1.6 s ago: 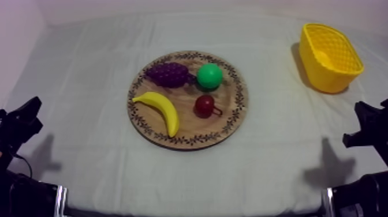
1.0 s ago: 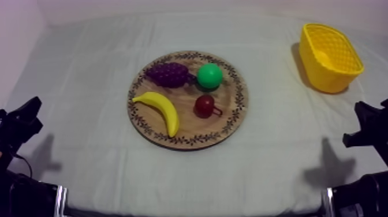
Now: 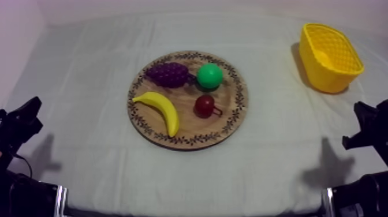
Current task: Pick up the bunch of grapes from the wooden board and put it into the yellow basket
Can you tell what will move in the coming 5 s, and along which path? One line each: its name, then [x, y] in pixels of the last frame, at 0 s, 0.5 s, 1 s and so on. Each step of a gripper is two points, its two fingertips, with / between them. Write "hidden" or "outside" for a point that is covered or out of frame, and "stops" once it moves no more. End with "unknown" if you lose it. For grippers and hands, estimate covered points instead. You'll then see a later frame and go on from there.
robot's right gripper: [360, 111]/[361, 110] [363, 96]/[363, 96] [366, 53]/[366, 53] [338, 6]/[339, 6] outside outside [211, 2]/[212, 1] [185, 21]/[185, 20] [177, 46]/[177, 45] [171, 50]/[182, 23] [173, 56]/[184, 23]

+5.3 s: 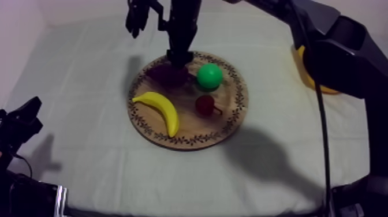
purple bunch of grapes: [169, 75] [169, 75] [169, 75] [168, 73] [191, 46] [219, 13] [261, 0] [301, 0] [329, 8] [337, 36] [335, 48]
robot's right gripper: [178, 64]/[188, 32] [180, 76]/[189, 47] [178, 85]/[186, 57] [175, 81]/[181, 61] [186, 56]/[193, 37] [212, 13]/outside outside outside [321, 9]/[342, 8] [328, 39]/[349, 39] [324, 53]/[345, 51]

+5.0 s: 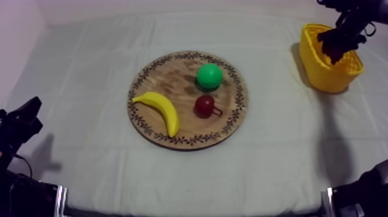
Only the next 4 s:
purple bunch of grapes: [335, 48] [327, 64] [331, 70] stops
robot's right gripper: [324, 53]/[345, 51] [317, 54]/[344, 52] [332, 44]/[358, 43] [349, 44]/[376, 43] [356, 71]/[380, 69] [354, 100]/[375, 96] [359, 111]/[365, 110] [357, 113]/[358, 113] [356, 113]/[357, 113]

